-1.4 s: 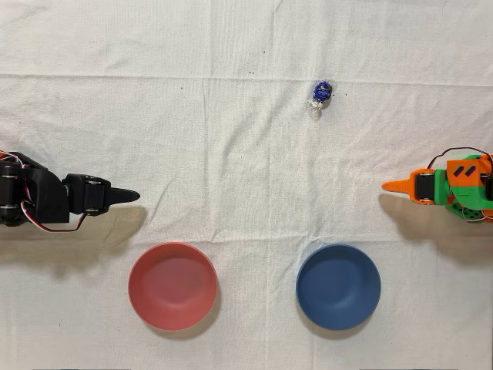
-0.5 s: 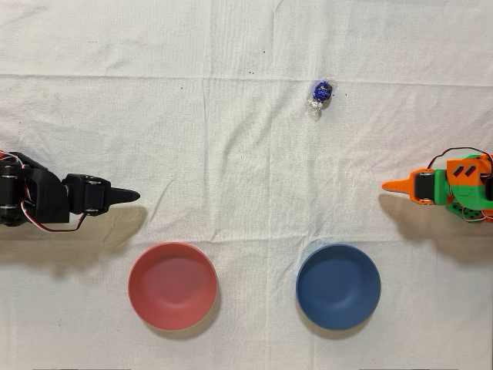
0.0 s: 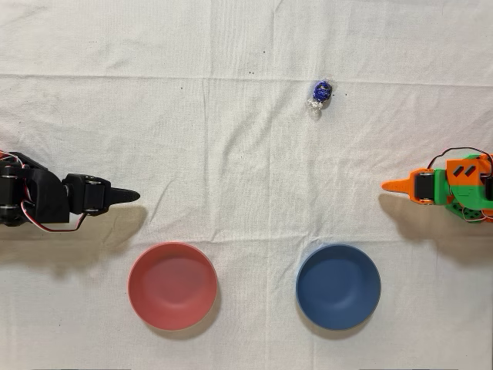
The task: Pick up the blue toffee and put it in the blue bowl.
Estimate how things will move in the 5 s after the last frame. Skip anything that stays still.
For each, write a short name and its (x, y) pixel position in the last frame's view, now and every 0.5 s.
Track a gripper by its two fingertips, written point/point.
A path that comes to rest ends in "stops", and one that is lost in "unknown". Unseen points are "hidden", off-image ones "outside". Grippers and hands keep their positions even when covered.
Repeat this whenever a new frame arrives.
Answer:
gripper: (373, 187)/(373, 187) (373, 187)/(373, 187) (373, 187)/(373, 187) (373, 187)/(373, 187) (371, 190)/(371, 190) (368, 181)/(368, 181) (356, 145)/(356, 145) (344, 102)/(344, 102) (346, 84)/(359, 94) (347, 76)/(362, 90) (327, 70)/(344, 83)

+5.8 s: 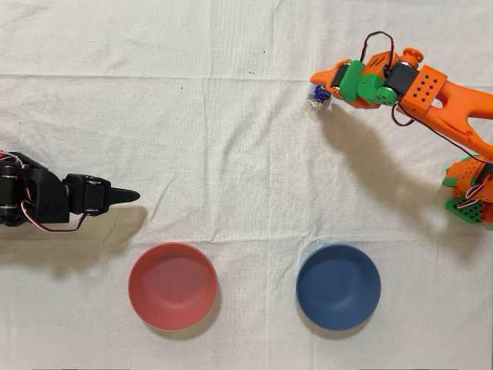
blue wrapped toffee: (321, 93) (320, 93) (319, 93) (319, 92) (319, 92) (324, 88) (333, 99) (341, 187) (347, 263) (342, 286) (341, 290)
gripper: (318, 85)/(334, 97) (318, 87)/(335, 99) (313, 87)/(329, 98) (306, 96)/(317, 103) (311, 88)/(325, 97) (312, 87)/(323, 94) (323, 81)/(334, 88) (329, 190)/(339, 187) (338, 283)/(344, 273) (332, 294)/(339, 284) (335, 300)/(342, 290)

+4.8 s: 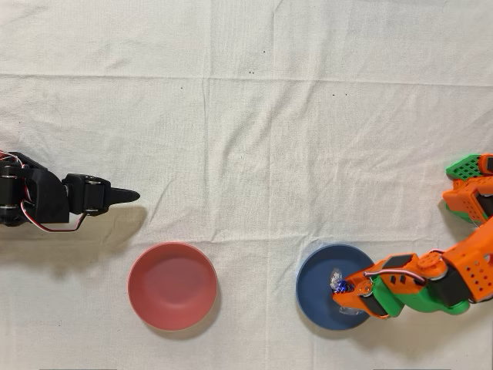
blue wrapped toffee: (342, 290) (340, 290) (317, 291) stops
gripper: (334, 300)/(341, 289) (333, 299)/(340, 289) (332, 293)/(345, 277) (339, 287)/(350, 273) (349, 253)/(349, 253) (375, 187)/(375, 187) (378, 184)/(378, 184) (373, 183)/(373, 183) (369, 182)/(369, 182) (373, 185)/(373, 185) (374, 182)/(374, 182)

